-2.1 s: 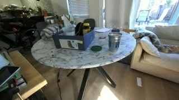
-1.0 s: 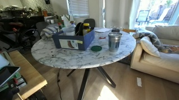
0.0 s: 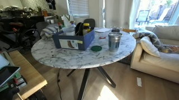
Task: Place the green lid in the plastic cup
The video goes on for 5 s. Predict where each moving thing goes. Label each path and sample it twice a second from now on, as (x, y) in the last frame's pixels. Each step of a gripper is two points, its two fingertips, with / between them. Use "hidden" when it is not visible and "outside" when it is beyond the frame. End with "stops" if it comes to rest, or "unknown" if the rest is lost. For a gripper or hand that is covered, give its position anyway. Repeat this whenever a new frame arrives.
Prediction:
gripper: (52, 9)/(55, 10) (56, 17)/(62, 19) (59, 20)/(67, 20) (61, 36)/(75, 32) (65, 43)/(79, 41) (79, 38)/(92, 33) (86, 32)/(97, 26) (86, 34)/(96, 28) (76, 44)/(87, 40) (92, 49)/(100, 42) (92, 49)/(100, 42)

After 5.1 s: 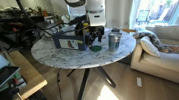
green round lid: (96, 49) (96, 49) (96, 49) (96, 49) (96, 49) (96, 48) (97, 42) (93, 24) (73, 9) (61, 12) (60, 13)
gripper: (91, 49)/(99, 42) (86, 44)/(91, 40) (86, 44)/(91, 39) (89, 52)/(93, 47) (93, 54)/(95, 50) (95, 52)/(95, 51) (96, 48)/(96, 48) (93, 25)/(93, 25) (74, 12)/(74, 12) (61, 16)/(61, 16) (62, 17)/(62, 17)

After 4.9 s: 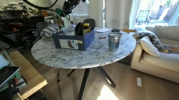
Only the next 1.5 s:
green round lid: (60, 12) (62, 15) (64, 21) hidden
gripper: (61, 16)/(61, 16) (63, 19)/(63, 19) (65, 25)/(65, 25) (66, 27)/(66, 25)

